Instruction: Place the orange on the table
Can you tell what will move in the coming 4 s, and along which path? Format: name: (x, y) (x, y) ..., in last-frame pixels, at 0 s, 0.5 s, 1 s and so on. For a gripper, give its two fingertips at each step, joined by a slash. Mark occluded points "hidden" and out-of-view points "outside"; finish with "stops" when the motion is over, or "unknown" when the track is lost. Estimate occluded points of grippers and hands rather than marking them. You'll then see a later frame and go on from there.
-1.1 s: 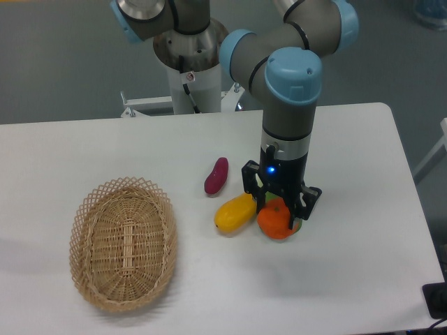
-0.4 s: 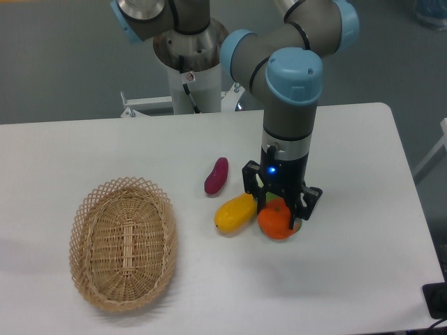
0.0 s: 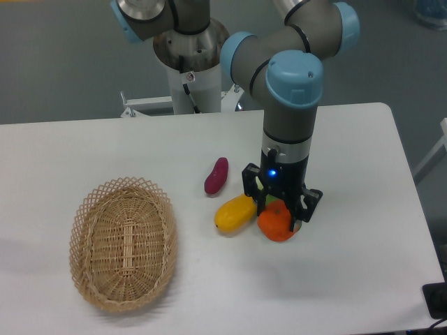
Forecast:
orange: (277, 221) (259, 248) (233, 258) (226, 259) (221, 260) stops
gripper: (291, 227)/(262, 213) (274, 253)/(244, 246) (246, 262)/(219, 254) (239, 262)/(212, 254) (235, 264)/(209, 256) (234, 265)/(207, 257) (242, 267)/(205, 256) (263, 268)/(223, 256) (287, 251)/(244, 239)

